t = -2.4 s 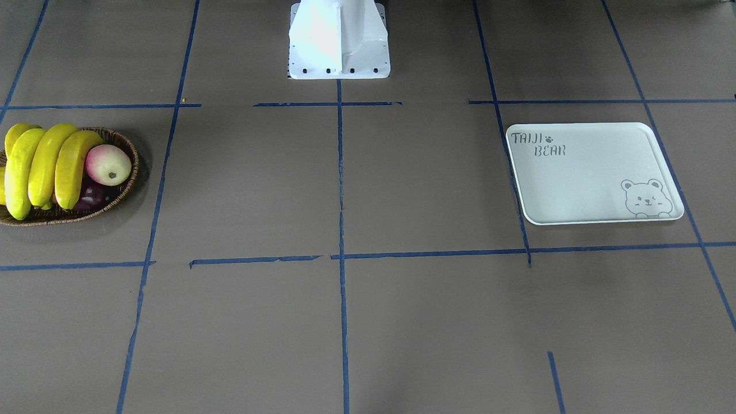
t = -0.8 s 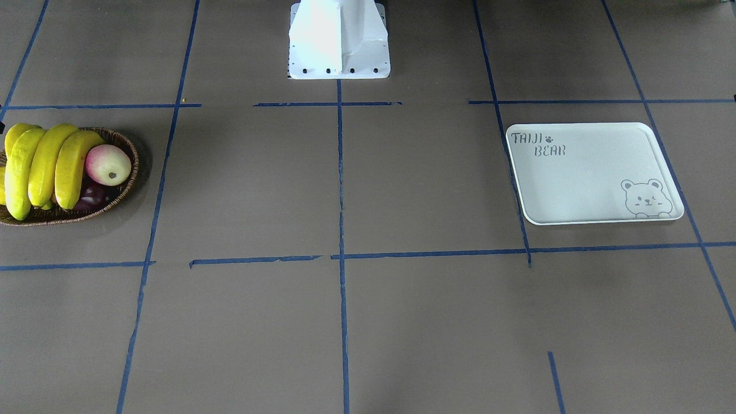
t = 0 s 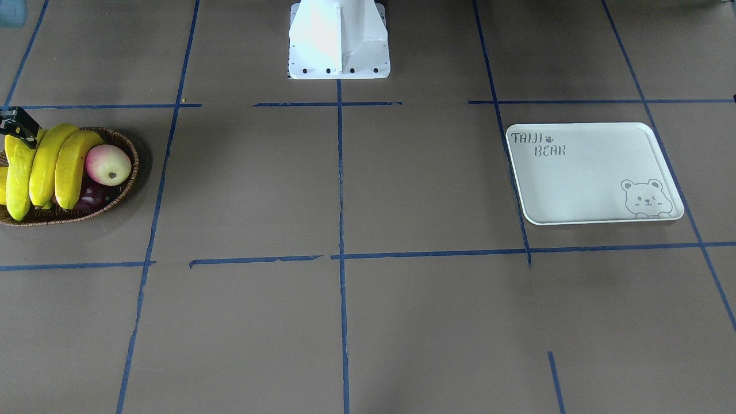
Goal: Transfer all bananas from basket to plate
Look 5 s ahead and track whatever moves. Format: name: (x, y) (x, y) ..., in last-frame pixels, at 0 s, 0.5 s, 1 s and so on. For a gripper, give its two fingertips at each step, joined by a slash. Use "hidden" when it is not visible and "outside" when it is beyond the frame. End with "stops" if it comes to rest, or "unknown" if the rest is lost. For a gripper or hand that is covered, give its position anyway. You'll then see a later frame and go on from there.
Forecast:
robot's left gripper: outside/(735, 102) outside/(735, 102) outside/(735, 102) outside/(735, 102) outside/(735, 102) outside/(735, 102) outside/(735, 102) outside/(735, 102) outside/(735, 109) outside outside/(731, 131)
robot's right gripper: (34, 145)/outside (35, 148)/outside (36, 153)/outside (36, 153)/outside (32, 154)/outside (30, 155)/outside (11, 156)/outside outside (16, 144)/outside (50, 142)/(29, 149) outside

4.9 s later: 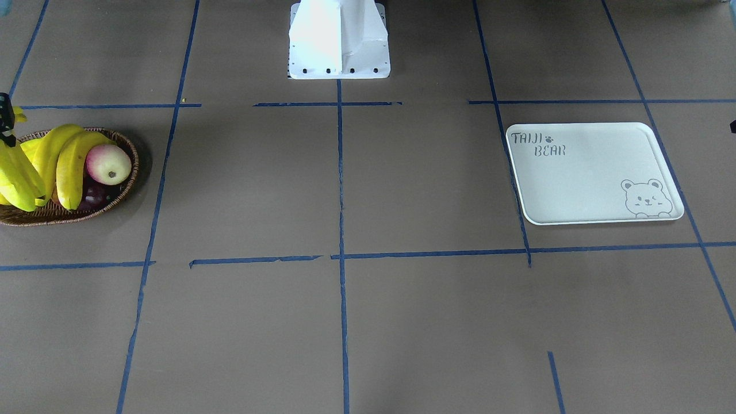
yellow banana: (14, 170) hidden hidden (0, 144) (4, 157) (6, 168) (1, 167) (70, 160) (150, 153) (231, 145) (287, 135)
yellow banana: (25, 153) (25, 153) (25, 153) (25, 153) (25, 153) (24, 156) (19, 169) stops
robot's left gripper: outside/(733, 131) outside/(730, 132) outside/(729, 131) outside/(729, 131) outside/(729, 131) outside/(729, 131) outside/(729, 131) outside/(723, 140) (715, 165)/(669, 155) (620, 172)/(580, 166) (537, 144)/(503, 148)
robot's right gripper: (15, 144)/outside outside outside outside outside outside outside (81, 152)/(61, 154) (162, 137)/(145, 145) (235, 124)/(219, 134) (294, 115)/(279, 125)

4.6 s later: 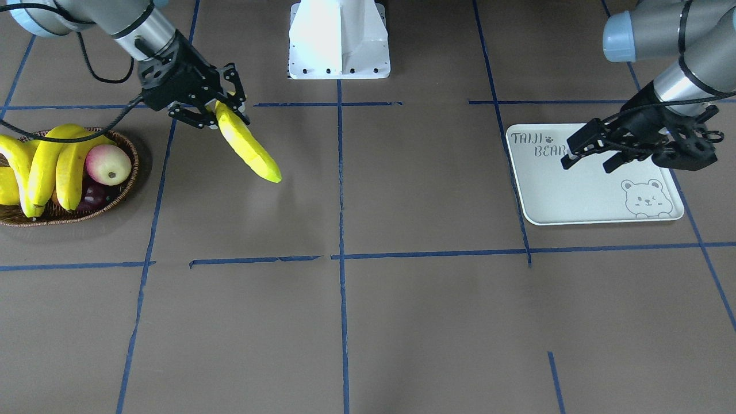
yellow banana: (246, 144) (296, 133) (336, 124) (356, 120) (365, 117) (369, 114) (371, 111) (410, 123) (475, 146) (560, 154) (632, 161)
robot's left gripper: (603, 170)/(565, 166) (518, 138)/(484, 143) (443, 118)/(415, 132) (408, 118)/(383, 132) (387, 122)/(361, 135) (379, 127)/(362, 136) (375, 131)/(366, 135) (397, 141)/(389, 146) (477, 166)/(470, 172) (569, 175)/(562, 181) (646, 181)/(639, 187)
robot's right gripper: (249, 123)/(233, 133) (303, 114)/(288, 124) (341, 108)/(325, 118) (360, 103)/(345, 112) (370, 96)/(355, 105) (372, 94)/(357, 104) (382, 81)/(350, 102) (359, 88)/(320, 110) (294, 96)/(253, 113) (228, 117)/(186, 126) (169, 129)/(125, 139)

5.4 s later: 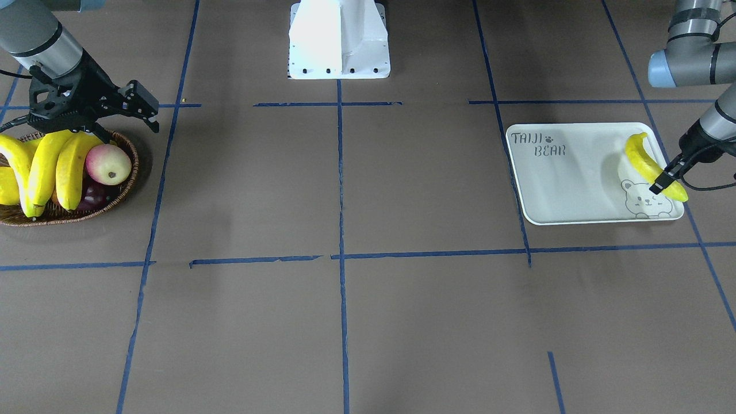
yellow banana: (652, 168) (646, 173) (641, 178) stops
yellow banana: (18, 170) (18, 170) (18, 170) (18, 170) (18, 170) (18, 170) (18, 170) (15, 173) (9, 177) (3, 181) (44, 185)
robot's left gripper: (659, 186)/(652, 192) (664, 184)/(651, 194) (667, 173)/(647, 185) (662, 171)/(642, 181) stops
robot's right gripper: (157, 130)/(112, 140) (155, 130)/(110, 140) (135, 127)/(89, 137) (65, 121)/(16, 136) (26, 127)/outside (23, 133)/outside (30, 137)/outside (33, 137)/(2, 161) (28, 144)/(12, 157) (11, 147)/outside outside

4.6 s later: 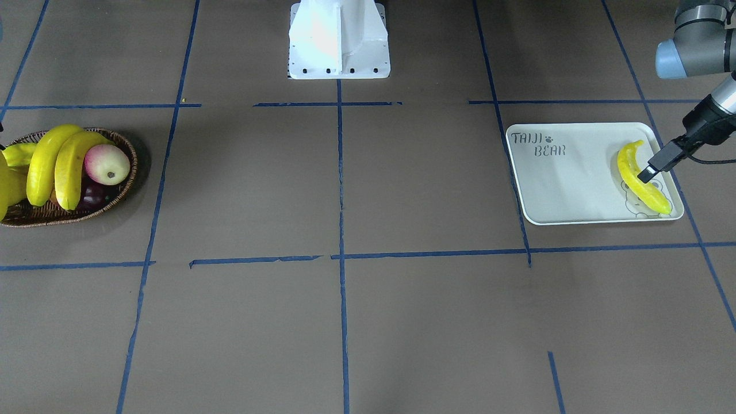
yellow banana: (2, 182) (53, 185) (104, 189) (155, 193) (233, 183) (280, 172) (320, 161) (359, 151) (372, 151) stops
robot's left gripper: (661, 171)/(641, 181) (660, 171)/(640, 181) (639, 173)/(616, 178) (591, 177)/(564, 174) (542, 175)/(514, 169) (494, 175)/(462, 172) (450, 170)/(413, 169) (419, 164)/(379, 161) (404, 166)/(366, 164) (391, 166)/(371, 165) (393, 166)/(377, 166)
robot's right gripper: (2, 148)/outside outside (54, 168)/(36, 184) (152, 165)/(137, 181) (228, 157)/(215, 172) (282, 145)/(271, 158) (312, 137)/(302, 149) (343, 134)/(336, 146) (356, 134)/(349, 145) stops

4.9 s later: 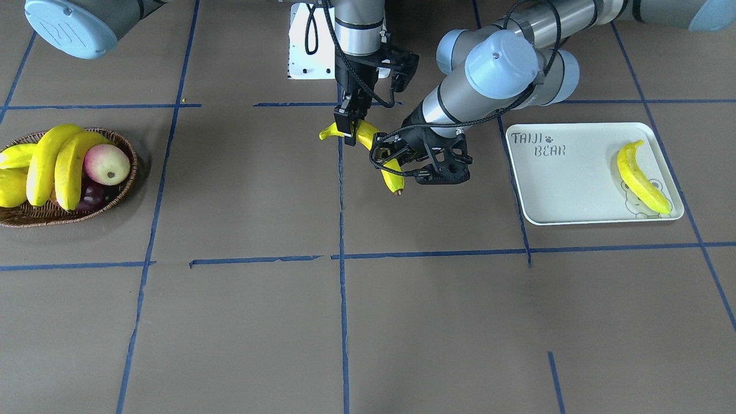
yellow banana: (375, 149) (378, 151) (394, 156) (438, 167) (485, 177) (557, 177) (630, 176) (636, 171) (619, 176) (612, 178) (612, 178)
robot's left gripper: (391, 166)/(375, 165) (394, 167)/(380, 167) (398, 170)/(385, 170) (438, 183)/(426, 184) (508, 195)/(496, 195) (607, 199)/(594, 196) (657, 199)/(644, 194) (654, 191)/(642, 187) (646, 190)/(624, 183) (649, 185)/(610, 172) (643, 176)/(603, 166)
robot's right gripper: (358, 132)/(351, 144) (364, 120)/(348, 144) (364, 113)/(348, 138) (345, 103)/(323, 130) (294, 116)/(264, 143) (248, 125)/(209, 151) (205, 124)/(162, 147) (200, 123)/(156, 145) (198, 124)/(154, 145) (174, 112)/(130, 133) (137, 95)/(89, 111)

